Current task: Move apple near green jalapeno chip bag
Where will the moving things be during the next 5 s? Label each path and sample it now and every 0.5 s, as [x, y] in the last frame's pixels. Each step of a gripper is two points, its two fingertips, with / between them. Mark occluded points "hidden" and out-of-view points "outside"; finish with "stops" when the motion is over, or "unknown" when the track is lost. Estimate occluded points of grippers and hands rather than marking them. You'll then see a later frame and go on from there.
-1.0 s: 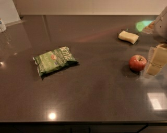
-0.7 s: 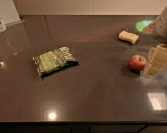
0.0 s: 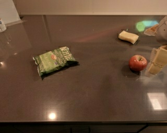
red apple: [138, 63] [138, 63] [138, 63] [138, 63] [138, 63] [137, 63] [136, 62] [127, 59] [115, 57] [107, 57] [98, 58]
robot gripper: [145, 33]/[148, 75] [142, 36]/[145, 74] [140, 39]/[143, 73] [140, 42]/[143, 74] [140, 45]/[143, 75] [137, 51]/[139, 74] [135, 56]/[136, 71] [126, 52]/[127, 67] [114, 51]/[116, 65] [106, 51]/[108, 65] [97, 51]/[100, 65]

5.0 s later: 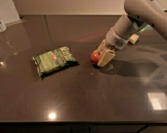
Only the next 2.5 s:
red apple: [98, 58] [94, 58] [90, 58] [87, 58] stops
robot gripper: [97, 51]/[100, 65] [93, 51]/[96, 65] [89, 51]/[92, 65] [86, 51]/[89, 66] [86, 48]/[90, 69] [86, 45]/[92, 72]

